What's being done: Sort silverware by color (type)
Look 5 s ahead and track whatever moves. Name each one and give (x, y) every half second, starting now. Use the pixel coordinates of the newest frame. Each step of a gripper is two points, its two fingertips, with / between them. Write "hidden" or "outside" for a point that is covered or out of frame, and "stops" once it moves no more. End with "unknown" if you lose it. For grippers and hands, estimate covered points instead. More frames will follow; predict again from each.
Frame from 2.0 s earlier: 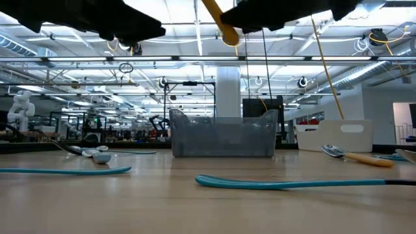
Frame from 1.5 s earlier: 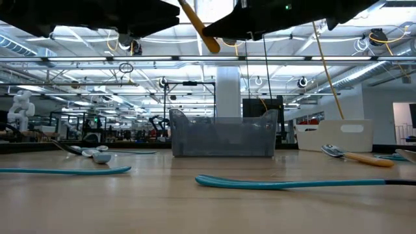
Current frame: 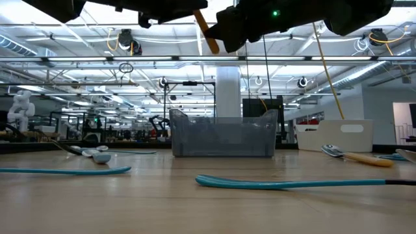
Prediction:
yellow-handled spoon: (198, 14) (200, 13) (202, 12) (207, 12) (212, 11) (221, 10) (233, 7) (234, 7) (234, 7) (235, 7) (245, 15)
robot's left gripper: (200, 10)/(208, 4) (196, 6)/outside (201, 7)/(204, 4) (203, 7)/(205, 5) outside outside outside outside outside (217, 14)/(221, 7) (197, 37)/(201, 32)
robot's right gripper: (209, 36)/(210, 35) (211, 30)/(212, 30) (212, 32)/(213, 31) (211, 33)/(214, 32) (210, 38)/(216, 33) (221, 30)/(223, 31) (231, 8)/(223, 23) (234, 4)/(226, 16) (232, 9)/(228, 15) (234, 9)/(231, 14) (251, 30)/(251, 32)

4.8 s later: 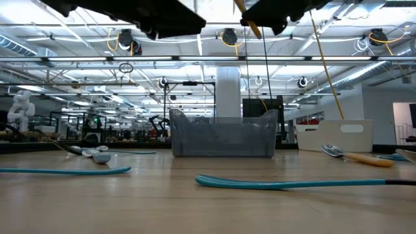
yellow-handled spoon: (242, 8) (249, 25) (270, 60) (287, 74) (303, 86) (313, 97) (320, 108) (322, 114) (323, 116) hidden hidden
robot's left gripper: (202, 30)/(206, 24) (196, 40)/(200, 34) (197, 42)/(201, 38) (194, 49)/(198, 44) stops
robot's right gripper: (244, 20)/(243, 23) (257, 43)/(259, 44) (281, 74)/(283, 73) (299, 85)/(301, 85) (314, 92)/(316, 91) (322, 107)/(326, 105) (332, 117)/(335, 115) (336, 122)/(339, 120) (338, 125)/(342, 123) (338, 125)/(342, 122) (332, 118)/(338, 115)

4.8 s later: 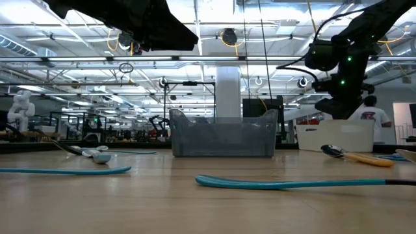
robot's left gripper: (195, 47)/(199, 41) (194, 49)/(198, 44) (179, 79)/(183, 78) (166, 96)/(168, 98) (143, 107)/(143, 109) (121, 110)/(111, 112) (115, 116)/(93, 120) (106, 155)/(83, 161) (97, 166)/(85, 168) (95, 167)/(93, 167) (96, 160)/(96, 161)
robot's right gripper: (336, 125)/(341, 121) (316, 103)/(320, 103) (299, 81)/(299, 84) (298, 77)/(297, 80) stops

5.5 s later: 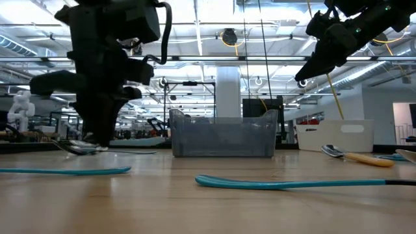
gray-handled spoon: (118, 142) (113, 108) (101, 99) (107, 99) (136, 87) (174, 61) (196, 51) (207, 47) (223, 72) (224, 94) (226, 114)
robot's left gripper: (108, 147)/(108, 147) (104, 111)/(104, 111) (86, 105)/(86, 105) (100, 105)/(100, 105) (127, 101)/(127, 101) (174, 62)/(174, 62) (189, 61)/(189, 61) (202, 57)/(202, 57) (217, 81)/(217, 81) (219, 105)/(219, 105) (222, 123)/(222, 123)

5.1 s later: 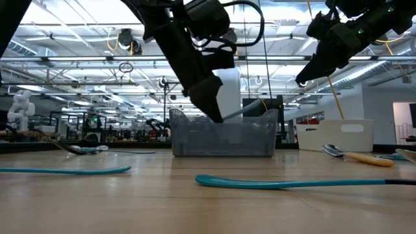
gray-handled spoon: (226, 118) (224, 129) (224, 129) (225, 130) (224, 136) (224, 151) stops
robot's left gripper: (221, 123)/(221, 123) (219, 135)/(220, 136) (220, 136)/(222, 137) (221, 137)/(222, 137) (221, 136)/(223, 137) (226, 116)/(231, 117) (206, 88)/(208, 88) (159, 89)/(157, 91) (110, 111)/(105, 113) (112, 123)/(101, 125) (102, 133)/(85, 136)

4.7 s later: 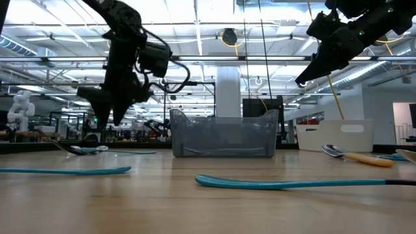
gray-handled spoon: (90, 150) (90, 150) (90, 150) (90, 150) (93, 150) (97, 150) (101, 150) (104, 148) (116, 129) (132, 109) (162, 91)
robot's left gripper: (115, 126)/(101, 130) (107, 137)/(89, 140) (118, 138)/(96, 141) (116, 142)/(94, 144) (108, 152)/(92, 152) (104, 154)/(99, 154) (103, 154)/(100, 155) (104, 150)/(102, 151) (109, 137)/(107, 138) (131, 114)/(130, 115) (170, 70)/(169, 71)

